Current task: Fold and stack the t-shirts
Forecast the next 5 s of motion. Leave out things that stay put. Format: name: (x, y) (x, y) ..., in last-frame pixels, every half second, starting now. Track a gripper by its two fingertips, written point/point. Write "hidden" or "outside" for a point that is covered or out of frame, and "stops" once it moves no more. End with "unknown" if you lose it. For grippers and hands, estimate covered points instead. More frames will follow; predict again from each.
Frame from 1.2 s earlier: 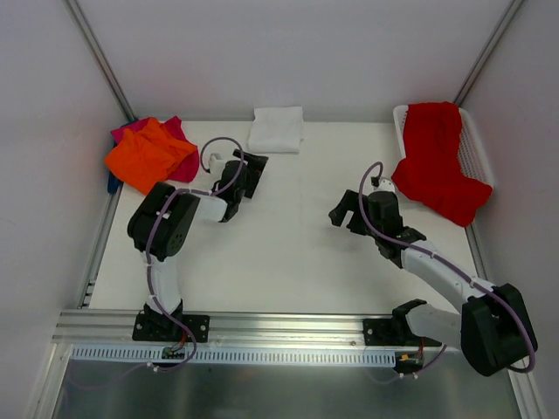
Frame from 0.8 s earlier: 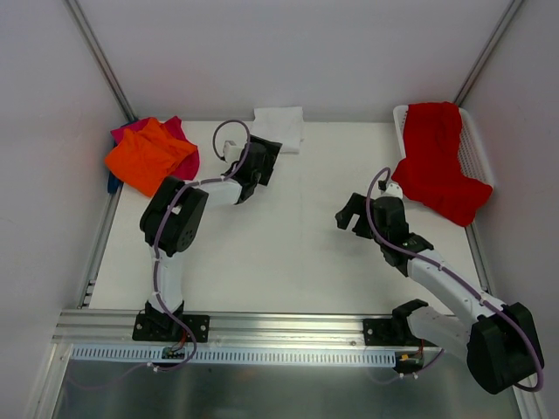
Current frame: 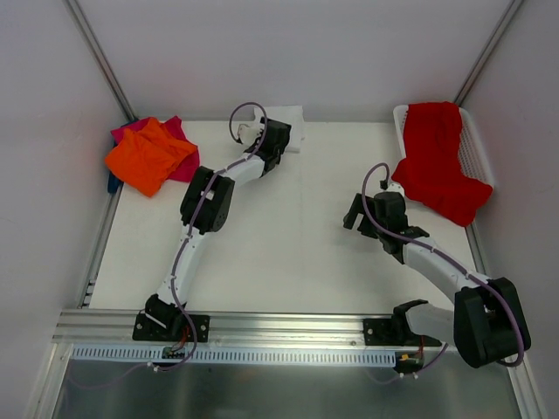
white folded t-shirt: (277, 130) (275, 125) (254, 120) (218, 129) (190, 146) (163, 147) (155, 155) (152, 163) stops
robot's left gripper: (278, 150)/(285, 127) (270, 130)/(270, 129) (247, 126)/(248, 125) (204, 109)/(205, 108) (176, 135)/(177, 134) (146, 138)/(147, 136) (120, 167)/(139, 146) (98, 173)/(117, 148) (128, 178)/(151, 156) (181, 203)/(212, 199) (195, 206)/(223, 203)
robot's right gripper: (345, 218)/(371, 227) (345, 220)/(371, 229) (338, 216)/(362, 225) (335, 212)/(358, 222) (334, 214)/(356, 224) (333, 214)/(355, 224) (333, 216)/(355, 226) (333, 216)/(355, 226) (320, 218)/(345, 223) (308, 202)/(338, 195) (319, 216)/(350, 208)

